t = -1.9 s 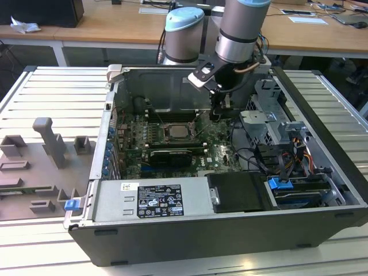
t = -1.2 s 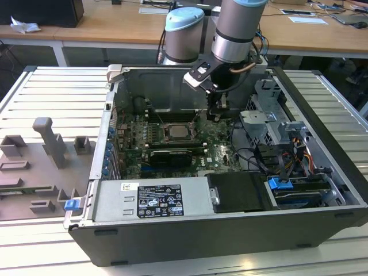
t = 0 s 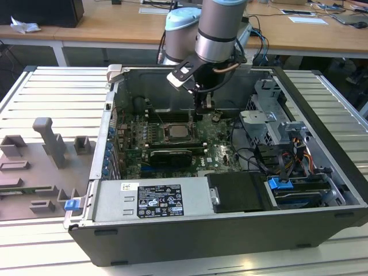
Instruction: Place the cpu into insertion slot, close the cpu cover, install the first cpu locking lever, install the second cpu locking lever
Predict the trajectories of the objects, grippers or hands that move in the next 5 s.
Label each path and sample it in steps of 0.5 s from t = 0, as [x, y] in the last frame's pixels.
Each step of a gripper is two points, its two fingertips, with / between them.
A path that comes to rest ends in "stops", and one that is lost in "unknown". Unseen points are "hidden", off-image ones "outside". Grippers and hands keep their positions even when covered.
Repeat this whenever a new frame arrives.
metal CPU socket cover: [190, 121] [183, 127] [179, 131] stops
gripper: [197, 121]/[197, 121] [192, 122]/[192, 122] [188, 125]/[188, 124] [188, 126]/[188, 125] [183, 126]/[183, 126] [180, 126]/[180, 126] stops

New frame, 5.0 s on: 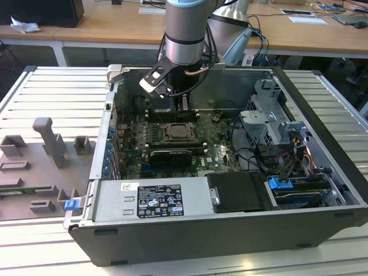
gripper: [179, 123]/[179, 123] [180, 122]/[180, 122] [180, 120]/[180, 120] [180, 119]/[180, 119] [180, 118]/[180, 118] [180, 117]/[180, 117] [180, 117]/[180, 116] [180, 115]/[180, 115] stops

